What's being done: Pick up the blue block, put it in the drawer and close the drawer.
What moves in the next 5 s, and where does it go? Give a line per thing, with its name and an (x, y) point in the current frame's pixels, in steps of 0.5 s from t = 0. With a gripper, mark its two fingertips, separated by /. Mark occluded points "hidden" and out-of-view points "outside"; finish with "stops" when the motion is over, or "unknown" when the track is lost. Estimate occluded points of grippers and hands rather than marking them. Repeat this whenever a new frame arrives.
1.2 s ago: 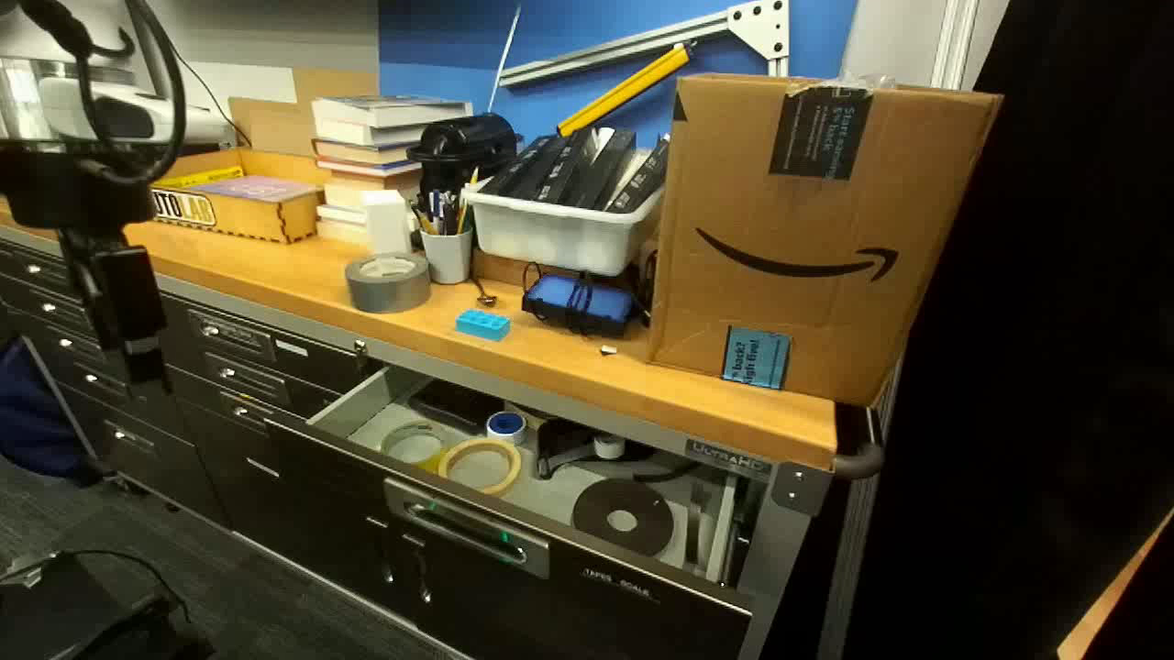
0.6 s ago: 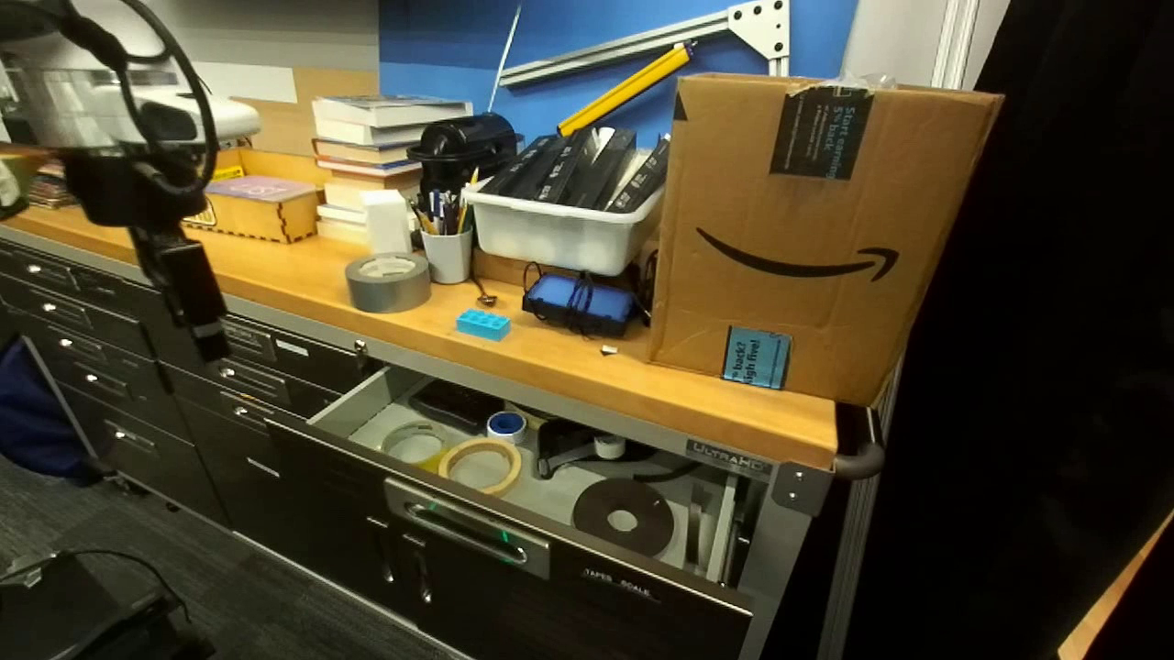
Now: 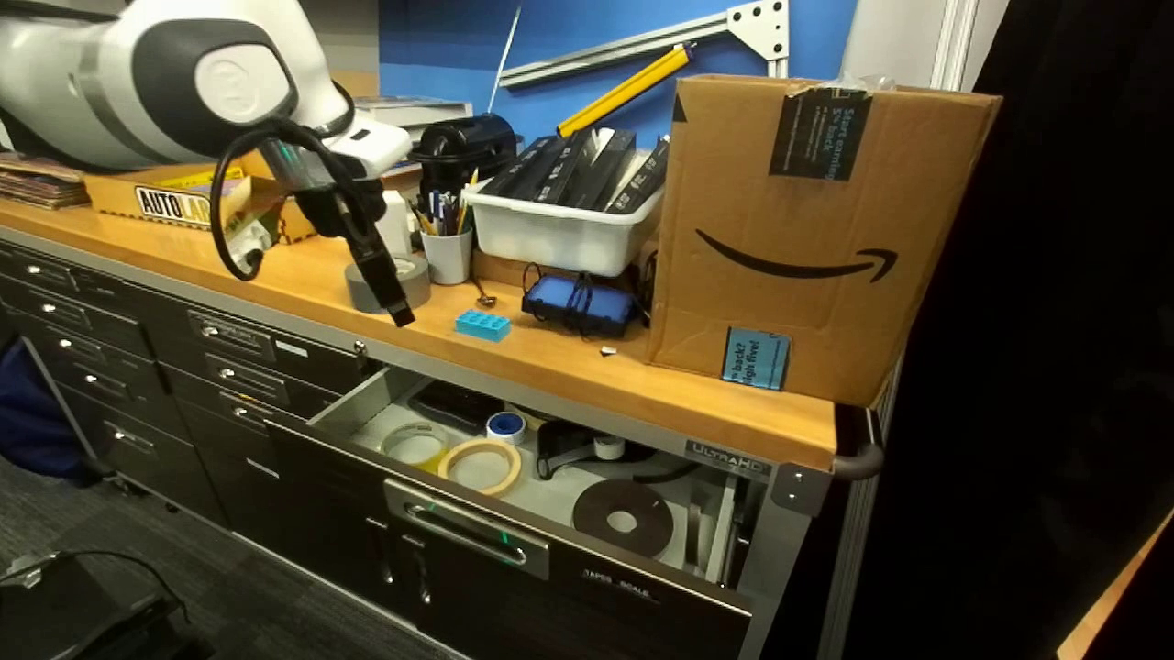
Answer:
blue block: (482, 325) (482, 326) (482, 327) (482, 328) (482, 329) (478, 332) (466, 339) (391, 421) (385, 445) (411, 446) (433, 427)
gripper: (406, 321)/(390, 287) (479, 312)/(474, 276) (461, 349)/(463, 315) (468, 352)/(471, 335) (473, 346)/(479, 317) (477, 338)/(480, 320) (459, 349)/(462, 337) (369, 449)/(370, 432) (363, 458)/(362, 431) (306, 514)/(287, 472) (279, 568)/(250, 534)

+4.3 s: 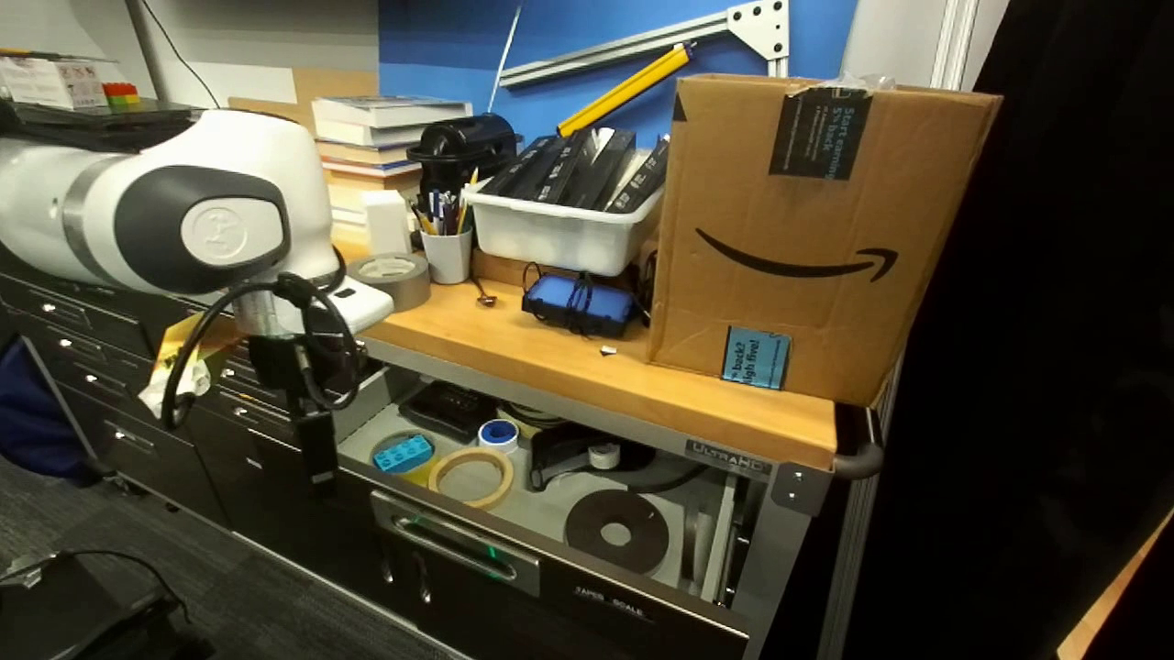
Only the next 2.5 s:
blue block: (404, 453) (426, 433) (448, 414) (466, 398) hidden hidden
black drawer with metal handle: (504, 513) (518, 494) (532, 474) (544, 456) (551, 443) (552, 442)
gripper: (328, 492)/(317, 451) (269, 567)/(238, 530) (324, 521)/(303, 494) (394, 442)/(381, 414) (394, 432)/(385, 402) (292, 480)/(274, 447)

